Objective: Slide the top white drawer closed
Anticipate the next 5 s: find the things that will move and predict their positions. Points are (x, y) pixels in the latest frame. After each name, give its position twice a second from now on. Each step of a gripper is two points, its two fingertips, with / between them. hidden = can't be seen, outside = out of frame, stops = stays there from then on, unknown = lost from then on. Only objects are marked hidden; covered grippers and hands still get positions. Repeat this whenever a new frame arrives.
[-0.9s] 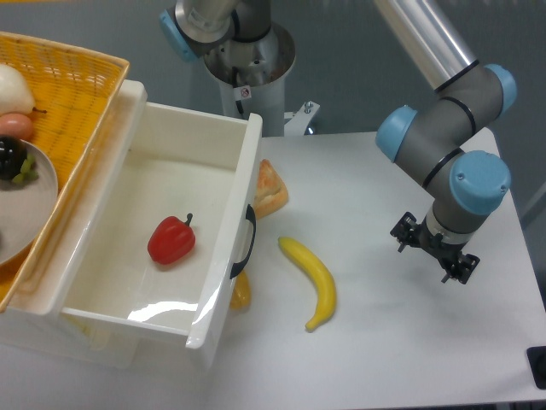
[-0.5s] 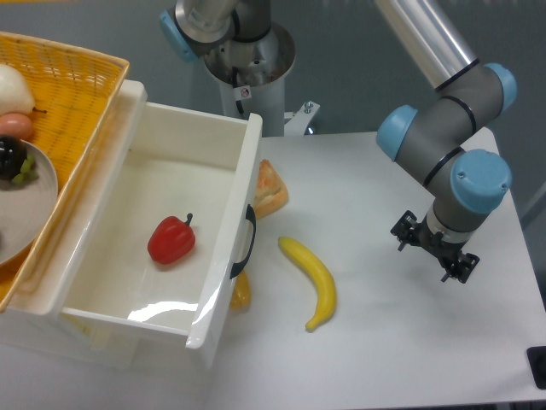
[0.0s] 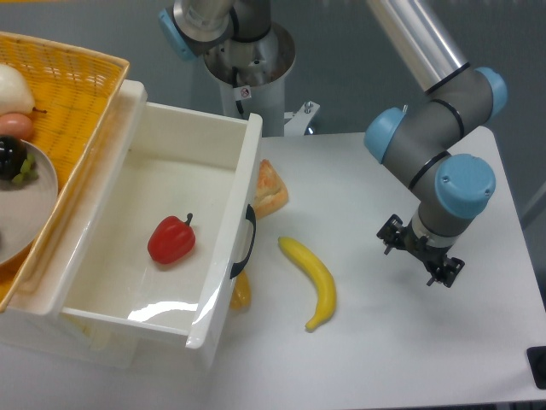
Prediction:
white drawer with black handle: (164, 225) (164, 225) (164, 225) (164, 225) (164, 225) (163, 224) (160, 223) (157, 222) (146, 219) (125, 215) (112, 215)
red bell pepper: (171, 240) (171, 240) (171, 240) (171, 240) (171, 240) (171, 240) (168, 238) (166, 237) (154, 234) (135, 231) (123, 231)
white drawer cabinet: (75, 231) (75, 231) (75, 231) (75, 231) (75, 231) (75, 231) (75, 231) (75, 231) (75, 231) (67, 229) (59, 230)
yellow wicker basket: (46, 141) (46, 141) (46, 141) (46, 141) (46, 141) (46, 141) (46, 141) (46, 141) (46, 141) (38, 135) (32, 133)
grey plate: (20, 202) (20, 202) (20, 202) (20, 202) (20, 202) (20, 202) (20, 202) (20, 202) (20, 202) (15, 196) (10, 193)
pinkish sausage: (15, 127) (15, 127) (15, 127) (15, 127) (15, 127) (15, 127) (15, 127) (15, 127) (15, 127) (8, 125) (4, 126)
gripper: (429, 280)/(391, 250) (412, 277)/(369, 256) (373, 259)/(349, 252) (305, 251)/(305, 251) (281, 247)/(281, 247) (271, 237)/(271, 237) (256, 228)/(256, 228) (252, 225)/(252, 225) (238, 219)/(238, 219) (219, 215)/(219, 215) (203, 215)/(203, 215)

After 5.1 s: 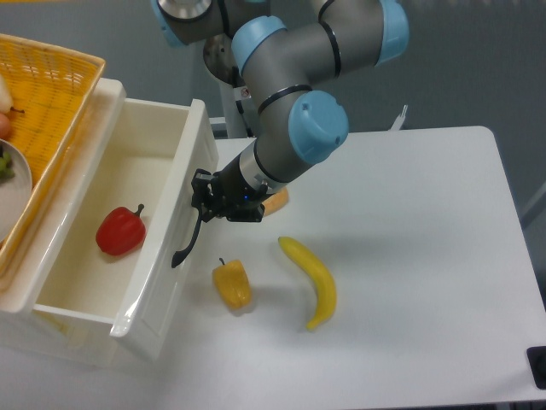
white drawer with black handle: (109, 215) (105, 216) (93, 215) (77, 213) (61, 211) (47, 209) (41, 208) stops
red bell pepper: (120, 231) (115, 231) (103, 229) (88, 227) (73, 225) (63, 223) hidden hidden hidden hidden hidden
gripper: (203, 216)/(203, 216) (199, 217)/(199, 217) (189, 217)/(189, 217) (172, 215)/(172, 215) (155, 213)/(155, 213) (138, 215)/(138, 215) (134, 216)/(134, 216) (136, 220)/(134, 219) (221, 245)/(202, 236) (337, 247)/(292, 219) (420, 249)/(379, 219)

